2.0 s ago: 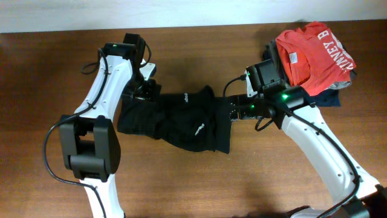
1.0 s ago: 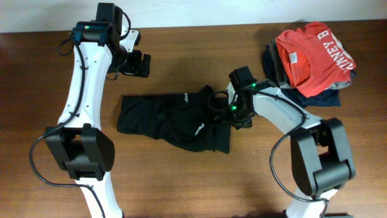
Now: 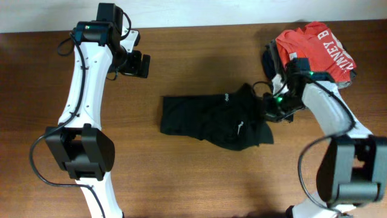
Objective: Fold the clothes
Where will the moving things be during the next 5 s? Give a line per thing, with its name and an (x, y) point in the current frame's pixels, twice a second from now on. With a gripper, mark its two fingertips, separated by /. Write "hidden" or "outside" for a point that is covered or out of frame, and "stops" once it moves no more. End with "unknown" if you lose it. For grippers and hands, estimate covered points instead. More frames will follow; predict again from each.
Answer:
black garment: (220, 118) (195, 110) (187, 119) (185, 118) (181, 117) (181, 117) (181, 117) (182, 117) (190, 118) (207, 120) (213, 83)
robot's left gripper: (119, 70)/(147, 73) (119, 68)/(148, 71) (119, 68)/(148, 71) (118, 66)/(147, 69) (106, 68)/(135, 70) (114, 77)/(142, 79) (138, 103)/(158, 103) (155, 112)/(172, 111) (182, 109)/(190, 109) (200, 112)/(202, 113) (198, 80)/(206, 76)
robot's right gripper: (257, 118)/(258, 118) (202, 100)/(202, 100) (168, 115)/(175, 112) (150, 114)/(157, 109) (161, 111)/(179, 104) (206, 101)/(229, 100) (237, 95)/(258, 98) (263, 82)/(283, 88) (289, 59)/(309, 66) (337, 37)/(362, 44) (321, 38)/(346, 42)

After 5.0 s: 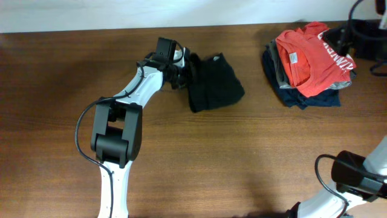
black garment: (213, 83) (212, 82) (210, 81) (210, 81) (210, 81) (210, 81) (224, 80) (235, 75) (270, 53) hidden (343, 41)
robot's left gripper: (198, 80)/(206, 76) (188, 71)/(202, 57) (129, 60)/(139, 43) (102, 75)/(113, 57) (99, 82)/(113, 66) (98, 85)/(113, 68) (98, 86)/(113, 70) (98, 86)/(113, 70) (98, 86)/(114, 70) (97, 87)/(113, 71) (101, 87)/(119, 72)
robot's right gripper: (321, 38)/(346, 42) (287, 46)/(316, 46) (239, 54)/(267, 46) (179, 82)/(203, 72) (179, 83)/(199, 73) (188, 80)/(207, 71) (200, 84)/(210, 79) (229, 67)/(231, 67) (266, 27)/(269, 26) (331, 7)/(335, 6) (339, 20)/(342, 18)

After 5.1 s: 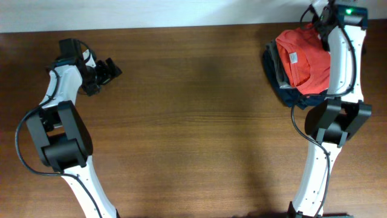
black garment: (343, 41) (328, 42) (323, 42) stops
robot's right gripper: (333, 24)/(335, 22) (301, 41)/(315, 29) (269, 35)/(291, 18) (199, 35)/(226, 8) (161, 67)/(188, 42) (172, 52)/(201, 30) outside (296, 56)/(340, 51) (290, 117)/(323, 120) (275, 130)/(306, 130) (274, 132)/(305, 130)

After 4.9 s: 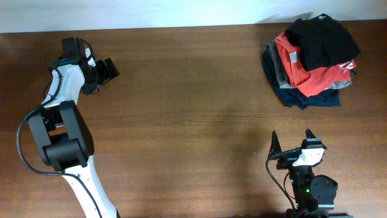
robot's left gripper: (98, 85)/(118, 72) (98, 85)/(118, 72) (98, 87)/(119, 73) (86, 35)/(118, 32) (86, 40)/(123, 50) (99, 96)/(133, 104) (104, 124)/(136, 130) (103, 138)/(135, 142) (99, 137)/(133, 140) (95, 138)/(129, 139) (95, 138)/(129, 139)

